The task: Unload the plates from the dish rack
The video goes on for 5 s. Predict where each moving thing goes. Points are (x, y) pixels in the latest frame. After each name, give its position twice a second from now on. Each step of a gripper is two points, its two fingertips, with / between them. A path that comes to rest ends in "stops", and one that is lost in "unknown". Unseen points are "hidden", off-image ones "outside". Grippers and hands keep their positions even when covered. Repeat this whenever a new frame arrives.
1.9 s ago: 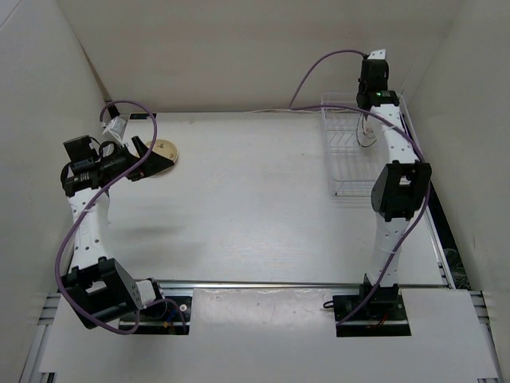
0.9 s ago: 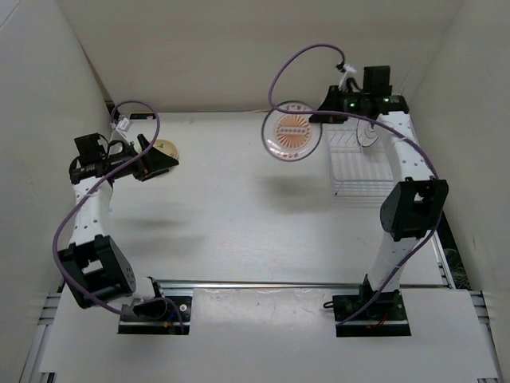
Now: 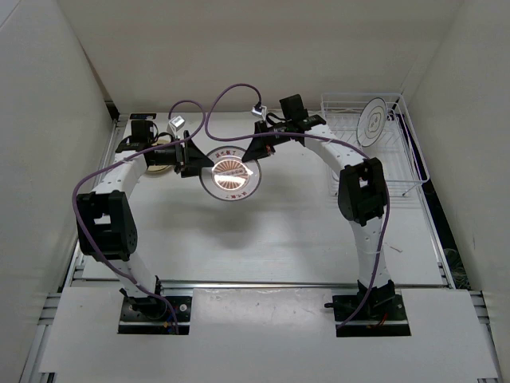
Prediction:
plate with orange sunburst pattern: (230, 173) (227, 168) (224, 163) (238, 155) (245, 157) stops
robot's left gripper: (208, 172)/(214, 164) (212, 169)/(212, 169) (209, 161)/(210, 160) (221, 137)/(222, 136) (231, 158)/(236, 149) (226, 155)/(238, 147) (211, 149)/(232, 148) (202, 147)/(225, 147) (206, 130)/(229, 134) (211, 169)/(229, 180) (212, 167)/(230, 178)
robot's right gripper: (242, 160)/(242, 160) (238, 161)/(238, 161) (273, 142)/(285, 143) (288, 176)/(300, 173) (292, 183)/(306, 181) (295, 178)/(309, 177) (299, 171)/(313, 171) (317, 158)/(338, 157) (349, 124)/(375, 123) (372, 113)/(397, 111) (370, 116)/(393, 113)

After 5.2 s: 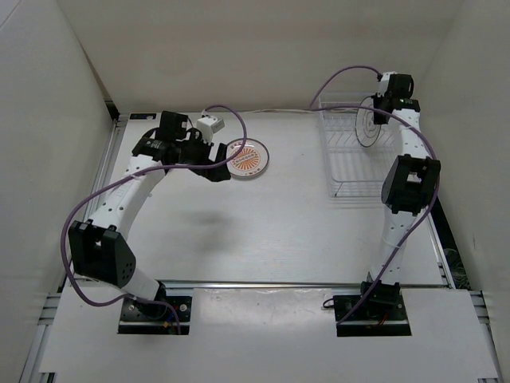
white plate with dark rim: (368, 121) (376, 113) (365, 98) (283, 166) (258, 170) (249, 171) (248, 172) (245, 150) (241, 143) (241, 148) (242, 152)
robot's left gripper: (212, 166)/(230, 176) (212, 163)/(230, 173) (211, 160)/(229, 167) (226, 167)/(234, 168) (228, 170)/(235, 169) (229, 170)/(230, 170) (227, 169)/(228, 169) (230, 153)/(230, 152) (224, 147)/(225, 146) (225, 151)/(226, 148) (225, 158)/(230, 151)
robot's right gripper: (378, 120)/(378, 120) (388, 112)/(388, 112) (378, 99)/(379, 99) (290, 166)/(291, 166) (268, 166)/(268, 166) (260, 165)/(261, 166) (284, 147)/(302, 146) (309, 161)/(331, 152) (316, 190)/(337, 183) stops

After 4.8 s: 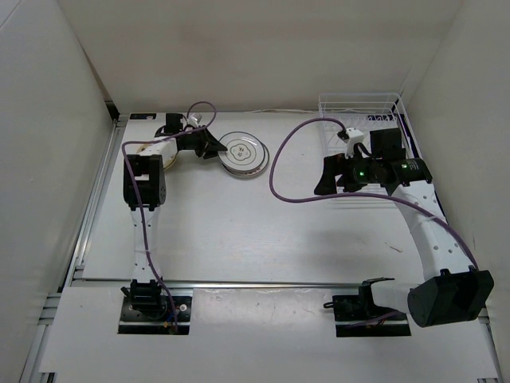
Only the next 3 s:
robot's left gripper: (225, 154)/(227, 149) (225, 157)/(232, 147) (224, 157)/(235, 149) (220, 156)/(236, 150) (208, 157)/(228, 152) (144, 122)/(173, 118) (105, 190)/(134, 181)
robot's right gripper: (315, 191)/(336, 184) (314, 189)/(335, 182) (315, 194)/(335, 187) (315, 193)/(335, 187) (316, 190)/(337, 184) (360, 141)/(390, 143) (361, 169)/(391, 170)

